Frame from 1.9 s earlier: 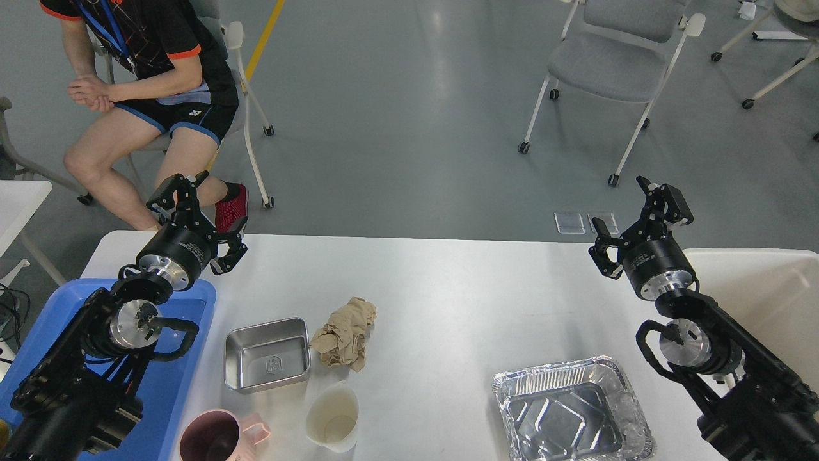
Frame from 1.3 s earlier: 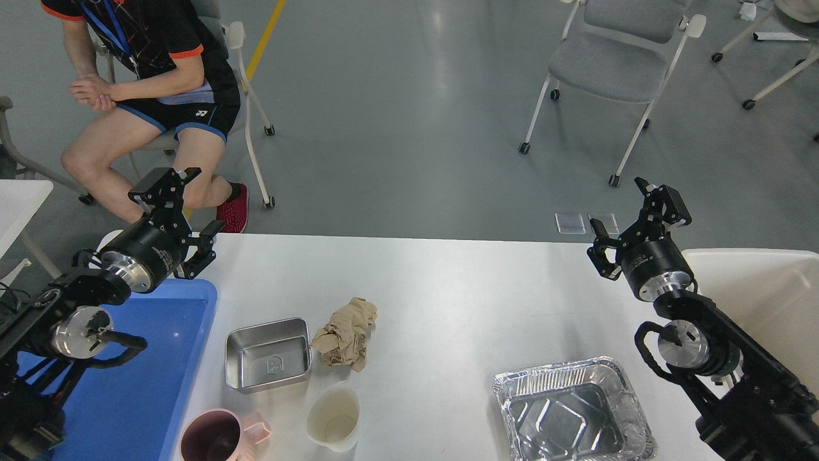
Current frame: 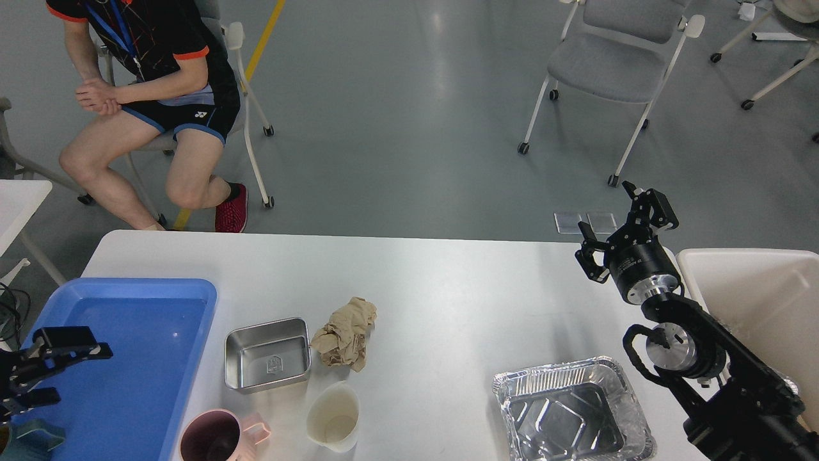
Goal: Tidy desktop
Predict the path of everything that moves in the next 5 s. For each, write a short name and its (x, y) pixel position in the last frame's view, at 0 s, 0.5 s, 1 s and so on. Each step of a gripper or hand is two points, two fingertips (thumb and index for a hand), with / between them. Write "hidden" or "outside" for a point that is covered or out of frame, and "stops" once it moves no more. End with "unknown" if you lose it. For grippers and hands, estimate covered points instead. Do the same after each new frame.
pink mug: (221, 439) (221, 439) (221, 439) (218, 441) (208, 442) (209, 405) (88, 334) (80, 371) (82, 426) (103, 446) (95, 448)
hand on the left: (101, 86)/(115, 109) (101, 82)/(114, 105) (101, 80)/(114, 102) (101, 79)/(114, 101) (101, 79)/(114, 101) (100, 79)/(113, 102) (100, 83)/(113, 105) (105, 86)/(116, 103) (99, 94)/(103, 107) (105, 80)/(116, 100) (110, 68)/(120, 88)
hand on the right: (88, 82)/(76, 91) (87, 77)/(74, 86) (87, 74)/(74, 82) (87, 73)/(74, 81) (87, 73)/(74, 82) (86, 74)/(73, 83) (86, 78)/(73, 86) (50, 31)/(28, 42) (54, 71)/(43, 90) (90, 72)/(77, 81) (95, 64)/(83, 73)
robot's left gripper: (93, 347)/(42, 389) (173, 406)/(124, 437) (211, 416)/(166, 439) (203, 442)/(188, 449) (176, 456)/(176, 456) (183, 410)/(183, 410) (58, 340)/(58, 340) (66, 378)/(65, 378) (48, 443)/(46, 444) (75, 455)/outside (59, 405)/outside

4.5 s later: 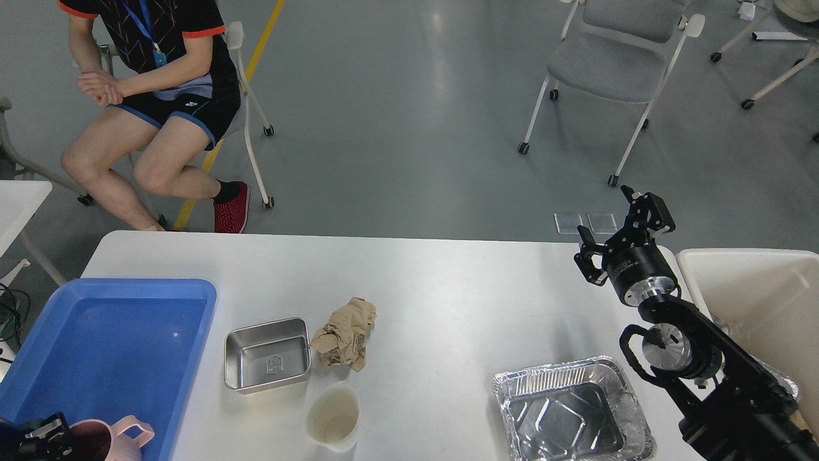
small steel tin: (267, 355) (267, 355) (267, 355) (267, 355) (267, 355) (267, 355) (249, 358) (243, 331) (140, 244) (57, 203) (75, 285)
hand on the left: (105, 79)/(116, 100) (110, 68)/(120, 87) (105, 59)/(102, 73) (94, 63)/(87, 79) (78, 67)/(81, 85) (76, 72)/(84, 92) (73, 83)/(81, 104) (75, 86)/(81, 109) stops
hand on the right: (91, 72)/(78, 81) (95, 64)/(83, 73) (93, 60)/(80, 69) (80, 63)/(69, 74) (64, 65)/(51, 76) (61, 70)/(48, 81) (58, 81)/(45, 91) stops
robot's left gripper: (75, 454)/outside (59, 402)/outside (9, 262)/outside (127, 261)/(75, 286) (220, 329)/(176, 350) (252, 341)/(216, 360) (224, 380)/(224, 380) (213, 369)/(213, 369) (161, 282)/(161, 282) (23, 233)/(23, 233) (54, 334)/(54, 334)
robot's right gripper: (622, 183)/(583, 220) (618, 183)/(579, 219) (616, 183)/(577, 219) (616, 184)/(577, 220) (616, 187)/(577, 223) (616, 188)/(577, 224) (615, 189)/(577, 226) (615, 190)/(576, 226) (615, 189)/(576, 225) (608, 190)/(570, 226) (607, 194)/(568, 230)

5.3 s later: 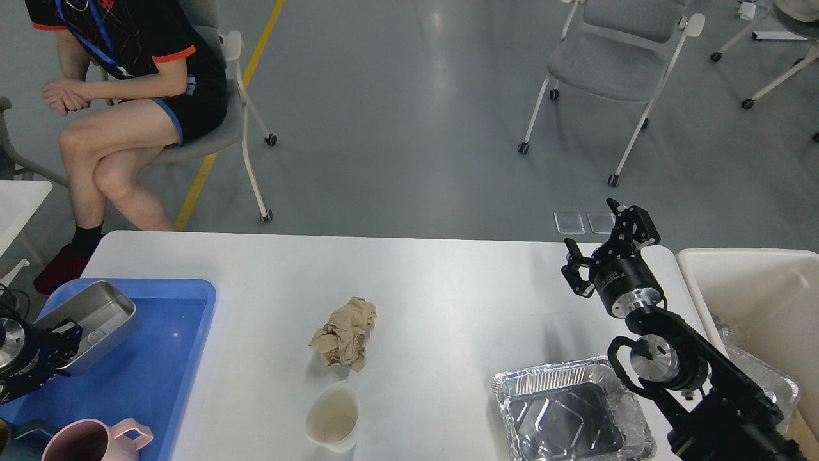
small steel tin: (84, 328) (118, 337) (124, 328) (131, 320) stops
robot's left gripper: (64, 370)/(63, 371) (91, 363)/(64, 393) (126, 309)/(98, 347) (223, 198)/(225, 250) (190, 169)/(230, 207) (209, 182)/(250, 216) (231, 190)/(269, 226) (234, 197)/(270, 233) (228, 216)/(263, 252) (223, 229)/(258, 265) (222, 226)/(256, 262)
robot's right gripper: (607, 196)/(569, 232) (607, 201)/(569, 237) (606, 200)/(568, 236) (605, 200)/(567, 236) (609, 199)/(571, 235) (630, 178)/(621, 225) (697, 268)/(725, 319) (800, 309)/outside (666, 359)/(717, 378) (625, 385)/(675, 399) (607, 399)/(618, 403)

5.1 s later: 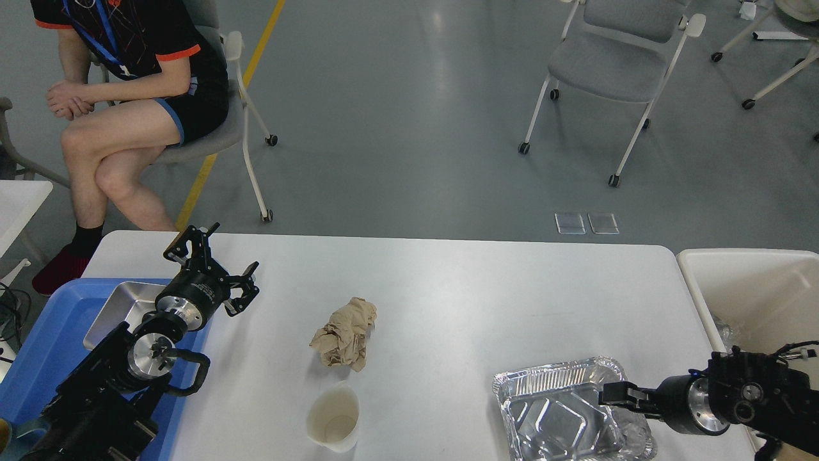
aluminium foil tray: (573, 414) (563, 402) (561, 329) (568, 256) (568, 232) (563, 245) (561, 254) stops
robot's left gripper: (221, 227)/(255, 262) (219, 232)/(253, 267) (217, 233)/(251, 268) (234, 234)/(265, 271) (259, 251)/(284, 291) (253, 250)/(249, 298) (218, 303)/(176, 335) (202, 315)/(152, 335) (297, 366)/(251, 375) (319, 399)/(277, 404) (325, 394)/(293, 397)
robot's right gripper: (612, 401)/(612, 401) (604, 392)/(604, 392) (593, 358)/(593, 358) (610, 251)/(610, 251) (611, 228)/(611, 228) (603, 248)/(603, 248) (603, 254)/(603, 254) (603, 255)/(603, 255) (606, 255)/(606, 255) (606, 257)/(606, 257) (607, 261)/(607, 261)

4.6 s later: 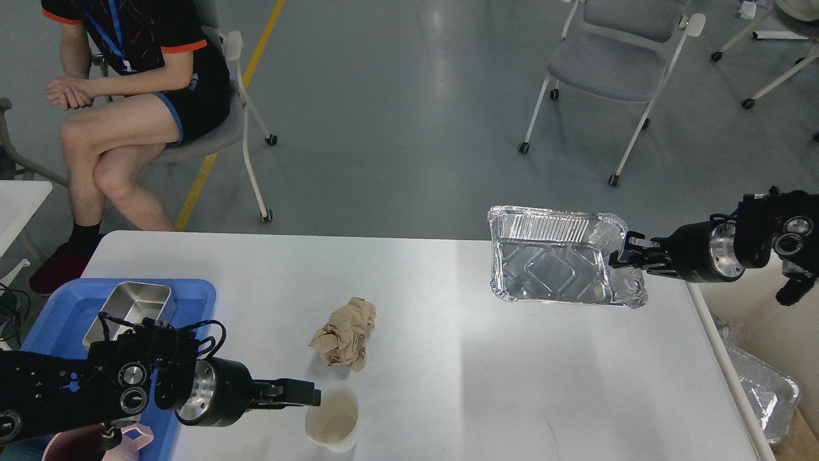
aluminium foil tray: (564, 256) (564, 259) (565, 261) (564, 259) (561, 257) (555, 252) (553, 252) (551, 259) (550, 262) stops
white paper cup: (333, 417) (332, 415) (331, 405) (279, 337) (217, 210) (340, 139) (482, 170) (555, 245) (574, 280) (573, 283) (576, 287)
hand on the left: (74, 82)/(81, 105) (73, 82)/(80, 105) (73, 82)/(79, 105) (74, 82)/(80, 105) (75, 82)/(81, 105) (74, 82)/(80, 105) (71, 80)/(77, 103) (83, 69)/(88, 91) (110, 55)/(120, 73) (133, 53)/(149, 67) (138, 58)/(155, 72)
hand on the right: (60, 79)/(47, 91) (59, 79)/(46, 91) (58, 79)/(45, 91) (59, 79)/(46, 91) (61, 79)/(48, 91) (60, 79)/(47, 91) (57, 77)/(44, 88) (72, 66)/(59, 77) (105, 53)/(91, 63) (129, 50)/(115, 59) (134, 56)/(120, 65)
robot's left gripper: (318, 396)/(278, 400) (324, 396)/(294, 399) (314, 402)/(314, 402) (271, 366)/(271, 366) (160, 200)/(160, 200) (306, 114)/(306, 114) (485, 187)/(483, 188) (507, 184)/(476, 221) (436, 190)/(400, 216) (246, 232)/(208, 255) (224, 251)/(186, 277)

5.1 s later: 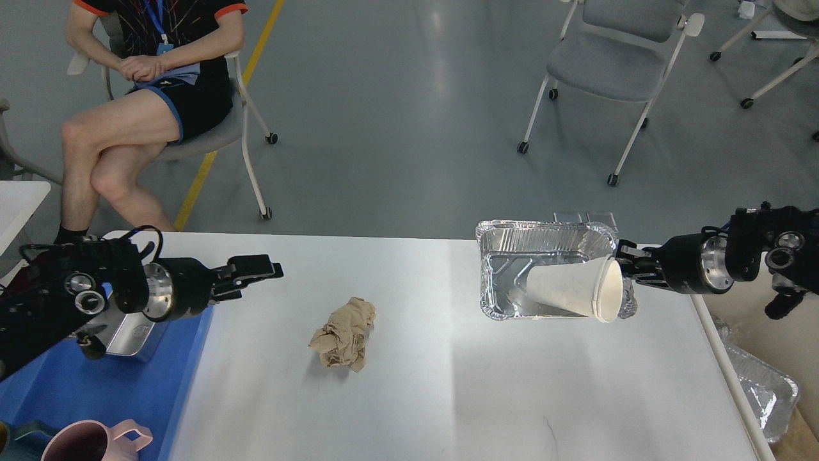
crumpled brown paper: (344, 334) (344, 334) (351, 332) (353, 325) (319, 268) (203, 168) (272, 135) (477, 157) (514, 227) (509, 257) (512, 256)
hand on the left: (138, 59)/(155, 73) (138, 59)/(155, 73) (138, 59)/(155, 73) (138, 59)/(155, 73) (138, 59)/(155, 73) (138, 59)/(155, 73) (140, 59)/(157, 73) (136, 59)/(151, 72) (50, 48)/(28, 54) (7, 68)/(1, 86) (69, 85)/(65, 99)
hand on the right: (134, 58)/(120, 67) (134, 56)/(120, 67) (135, 56)/(121, 67) (136, 56)/(122, 67) (133, 57)/(119, 67) (135, 57)/(121, 67) (138, 56)/(124, 67) (134, 56)/(120, 65) (85, 35)/(66, 18) (53, 72)/(28, 66) (92, 101)/(74, 93)
robot's left gripper: (254, 258)/(216, 282) (349, 318)/(309, 332) (362, 326)/(330, 337) (346, 334)/(346, 334) (328, 287)/(328, 287) (187, 182)/(187, 182) (245, 145)/(244, 145) (476, 173)/(475, 174) (517, 227)/(493, 244) (506, 231)/(473, 257) (411, 131)/(418, 182)

